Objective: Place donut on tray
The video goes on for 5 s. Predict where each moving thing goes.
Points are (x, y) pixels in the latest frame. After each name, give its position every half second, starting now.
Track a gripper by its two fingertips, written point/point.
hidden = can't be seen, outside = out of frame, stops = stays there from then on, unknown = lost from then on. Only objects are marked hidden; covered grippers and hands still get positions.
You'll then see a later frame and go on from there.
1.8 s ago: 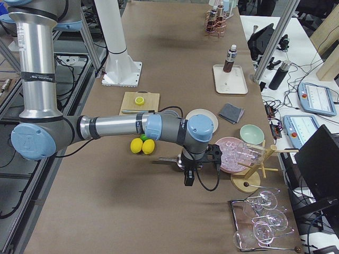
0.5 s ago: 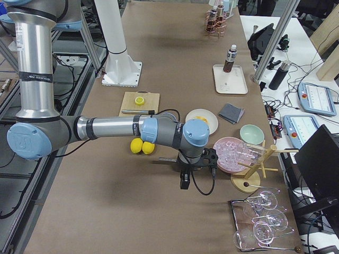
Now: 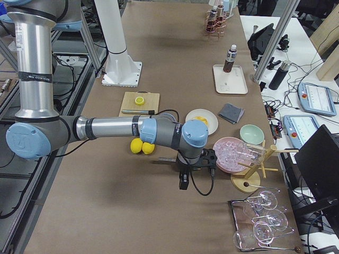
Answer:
white round plate: (202, 122) (202, 122) (202, 122) (202, 122) (202, 122) (202, 122) (202, 122) (202, 122) (202, 121) (204, 117) (208, 105)
black robot gripper: (181, 189)/(186, 189) (188, 174)/(193, 174) (195, 159)/(199, 159) (200, 148)/(204, 148) (199, 145)/(202, 146) (198, 143)/(201, 144) (197, 141)/(200, 142) (196, 140)/(199, 140) (195, 138)/(198, 138) (197, 133)/(200, 133) (204, 120)/(207, 121)

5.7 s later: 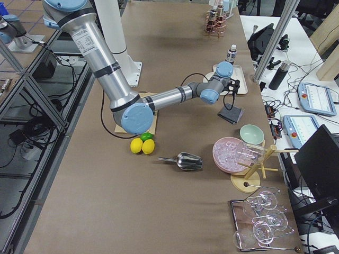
white round plate: (217, 81) (225, 80) (233, 79) (236, 79) (234, 79) (231, 81) stops
black robot gripper: (217, 95)/(220, 96) (222, 92)/(225, 92) (227, 88)/(230, 88) (228, 86)/(231, 86) (227, 87)/(230, 87) (228, 90)/(231, 91) (222, 101)/(225, 101) (211, 115)/(215, 116) (202, 130)/(206, 131) (199, 147)/(204, 147) (197, 163)/(202, 163)

